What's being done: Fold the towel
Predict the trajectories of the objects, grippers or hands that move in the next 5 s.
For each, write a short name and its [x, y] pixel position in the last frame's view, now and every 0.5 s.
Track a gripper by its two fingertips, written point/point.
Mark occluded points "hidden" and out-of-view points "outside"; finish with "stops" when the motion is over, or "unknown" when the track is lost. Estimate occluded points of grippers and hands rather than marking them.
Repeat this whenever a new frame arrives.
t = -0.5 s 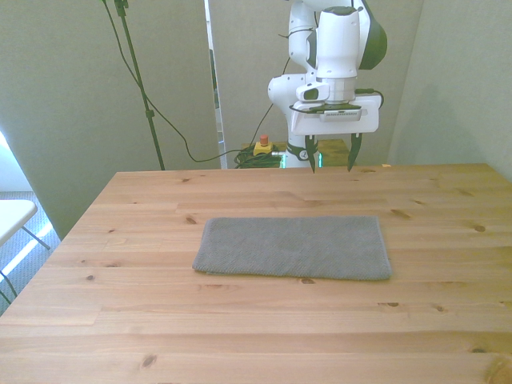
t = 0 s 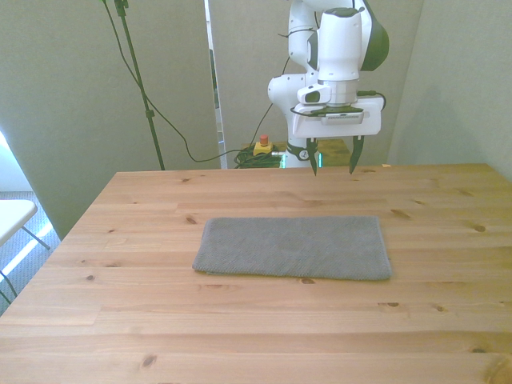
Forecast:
gray towel: [293, 247] [293, 247] [293, 247] [293, 247] [293, 247] [293, 247] [293, 247] [293, 247] [290, 246] [283, 245] [272, 236]
gripper: [317, 172]/[349, 171] [358, 187]/[394, 193] [379, 217]/[413, 228] [371, 224]/[403, 237] [372, 228]/[404, 240] [363, 230]/[396, 242] [347, 226]/[380, 239] [338, 225]/[371, 238] [338, 228]/[357, 235] [339, 223]/[346, 225] [315, 194]/[315, 194]

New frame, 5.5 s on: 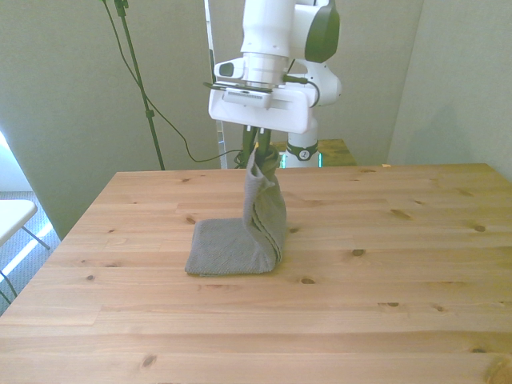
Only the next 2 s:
gray towel: [246, 227] [232, 231] [221, 236] [217, 238] [216, 241]
gripper: [251, 172]/[251, 172] [226, 181]/[226, 181] [204, 199]/[204, 199] [198, 200]/[204, 201] [188, 187]/[210, 190]

